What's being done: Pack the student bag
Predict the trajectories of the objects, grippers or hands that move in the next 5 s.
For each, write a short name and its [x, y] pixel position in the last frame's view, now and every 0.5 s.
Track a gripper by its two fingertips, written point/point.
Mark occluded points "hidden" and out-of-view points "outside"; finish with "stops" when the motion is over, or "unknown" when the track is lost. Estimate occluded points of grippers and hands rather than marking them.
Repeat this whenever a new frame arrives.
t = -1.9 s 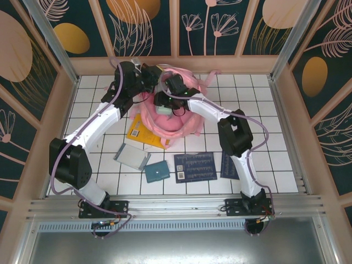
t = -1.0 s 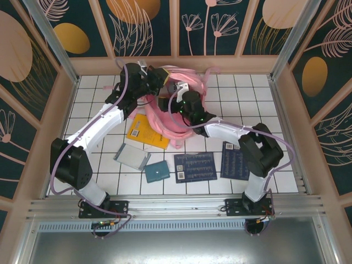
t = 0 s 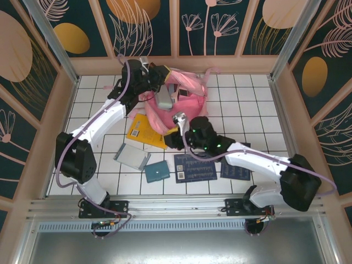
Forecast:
pink backpack: [174, 102] [183, 98] [187, 96] stops
pale green pencil case: [163, 97] [174, 97] [180, 96] hidden hidden hidden hidden hidden hidden hidden hidden
teal wallet: [157, 172] [157, 172] [157, 172] [157, 172] [158, 171] [160, 168] [162, 166] [162, 166] [162, 166] [163, 164] [166, 162]
dark blue book: [195, 167] [195, 167] [195, 167] [195, 167] [195, 167] [198, 166] [202, 164] stops
robot's left gripper: [170, 71]/[170, 70] [177, 74]/[177, 74] [171, 90]/[181, 83] [149, 141]/[163, 137] [153, 153]/[165, 149] [153, 152]/[165, 149] [146, 155]/[160, 152] [151, 159]/[164, 157] [155, 160]/[168, 159] [158, 160]/[166, 159] [162, 160]/[162, 160]
robot's right gripper: [164, 136]/[168, 132] [179, 130]/[184, 128] [185, 130]/[196, 129] [172, 160]/[173, 159] [162, 182]/[162, 182] [167, 176]/[167, 175] [182, 153]/[182, 153] [177, 161]/[177, 161] [174, 171]/[174, 171] stops

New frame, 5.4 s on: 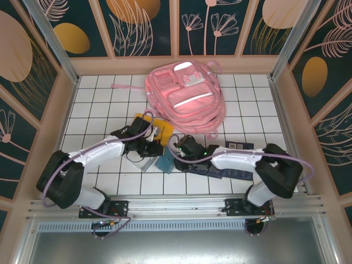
pink backpack: [186, 97] [186, 97] [186, 97] [186, 97] [186, 97] [186, 97] [186, 97] [183, 97] [180, 97] [180, 97] [178, 95]
teal wallet: [167, 160] [172, 150] [177, 140] [189, 129] [225, 115] [228, 121] [225, 124] [216, 117] [204, 109] hidden hidden
robot's left gripper: [163, 153]/[163, 153] [168, 127]/[168, 126] [172, 124]/[172, 124] [166, 123]/[177, 120] [174, 98]/[187, 100] [188, 101]/[196, 102] [195, 101]/[195, 101] [180, 69]/[180, 69] [180, 66]/[180, 66] [180, 65]/[180, 65] [176, 62]/[177, 62]
robot's right gripper: [177, 163]/[180, 162] [189, 128]/[201, 128] [183, 133]/[187, 135] [190, 131]/[190, 131] [227, 118]/[227, 118] [228, 124]/[229, 124] [226, 126]/[227, 127] [227, 121]/[228, 121] [206, 111]/[207, 111] [182, 93]/[182, 94] [163, 78]/[167, 87]

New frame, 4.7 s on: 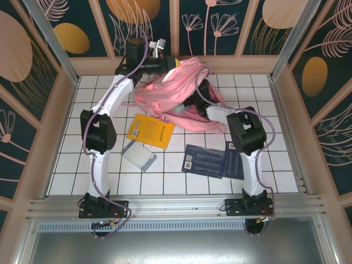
white and grey calculator: [139, 156] [139, 156] [139, 156] [139, 156] [139, 156] [140, 157] [146, 158] [154, 160] [155, 160] [154, 154] [157, 138]
robot's left gripper: [179, 64]/[180, 63] [173, 62]/[173, 61] [171, 64]/[172, 64] [156, 79]/[163, 74] [123, 134]/[137, 127] [124, 146]/[137, 139] [135, 155]/[147, 148] [139, 161]/[150, 155] [146, 164]/[154, 158] [151, 159]/[153, 157] [154, 139]/[156, 138]
robot's right gripper: [172, 90]/[172, 90] [164, 80]/[169, 89] [184, 88]/[192, 95] [212, 101]/[223, 108] [178, 138]/[188, 136] [166, 156]/[175, 152] [167, 160]/[175, 157] [167, 160]/[175, 159] [167, 158]/[172, 158] [166, 157]/[172, 157] [170, 145]/[177, 146]

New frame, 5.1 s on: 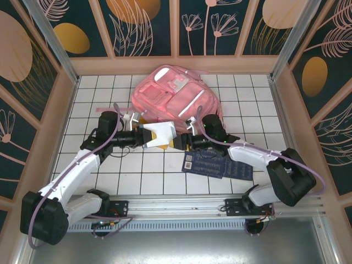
white and grey calculator: [158, 135] [160, 134] [162, 134] [182, 126] [222, 114] [239, 115] [240, 117] [240, 119] hidden hidden hidden
robot's left gripper: [155, 137]/[156, 136] [157, 134]/[158, 133] [159, 137]/[159, 136] [158, 131]/[162, 129] [171, 97]/[179, 95] [190, 101]/[197, 100] [197, 106]/[198, 106] [193, 90]/[194, 90] [175, 73]/[175, 73] [177, 73]/[177, 73] [178, 72]/[178, 72]
robot's right gripper: [170, 145]/[176, 146] [172, 137]/[174, 138] [174, 131]/[175, 132] [186, 128]/[186, 128] [234, 116]/[236, 117] [244, 120]/[246, 121] [245, 122]/[246, 124] [245, 123]/[247, 124] [231, 119]/[232, 120] [203, 114]/[203, 115] [168, 93]/[169, 94]

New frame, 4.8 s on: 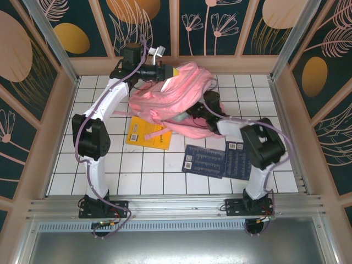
pink backpack: [177, 101] [176, 99] [175, 98] [175, 102] [176, 107] [176, 107] [176, 106] [175, 106] [172, 105] stops
yellow book: [149, 133] [149, 134] [150, 134] [150, 134] [150, 135] [149, 135] [143, 136] stops
dark blue book: [204, 161] [204, 161] [204, 161] [204, 161] [204, 161] [200, 162] [181, 164] [173, 164] stops
dark blue book: [239, 161] [239, 161] [239, 161] [239, 161] [239, 161] [235, 161] [216, 161] [208, 160] [214, 146] [212, 129] [203, 120]
robot's left gripper: [178, 73]/[178, 73] [175, 70]/[175, 69] [169, 66]/[169, 66] [170, 70]/[172, 68] [172, 82]/[178, 80] [212, 135]/[218, 137] [197, 156]/[203, 158] [195, 156]/[201, 158] [187, 146]/[195, 148] [185, 125]/[195, 126] [190, 116]/[196, 118]
robot's right gripper: [180, 100]/[181, 101] [160, 84]/[165, 93] [176, 84]/[183, 92] [214, 108]/[226, 116] [242, 130]/[254, 144] [240, 147]/[249, 161] [219, 153]/[227, 161] [213, 153]/[217, 156] [222, 146]/[223, 147] [222, 124]/[223, 125] [211, 117]/[211, 117]

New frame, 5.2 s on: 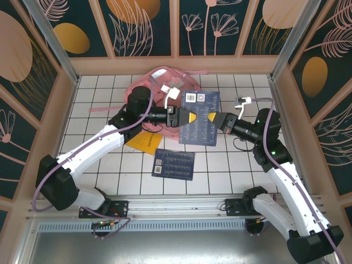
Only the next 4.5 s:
dark blue book: [199, 118] [199, 118] [194, 95] [193, 82] [202, 84] [218, 101] [227, 113] [228, 117] [229, 119] [233, 118]
robot's left gripper: [192, 115]/[196, 117] [194, 116]/[194, 117] [190, 95]/[191, 95] [189, 81]/[189, 81] [185, 83]/[188, 82] [171, 78]/[182, 77] [182, 108]/[188, 107] [187, 108]/[191, 108] [189, 110]/[190, 110] [188, 96]/[188, 96]
robot's right gripper: [209, 116]/[210, 116] [207, 112]/[215, 115] [208, 110]/[212, 115] [198, 95]/[198, 97] [202, 89]/[202, 89] [223, 105]/[225, 106] [232, 118]/[233, 119] [229, 121]/[231, 122] [229, 121]/[231, 122] [237, 122]/[239, 123]

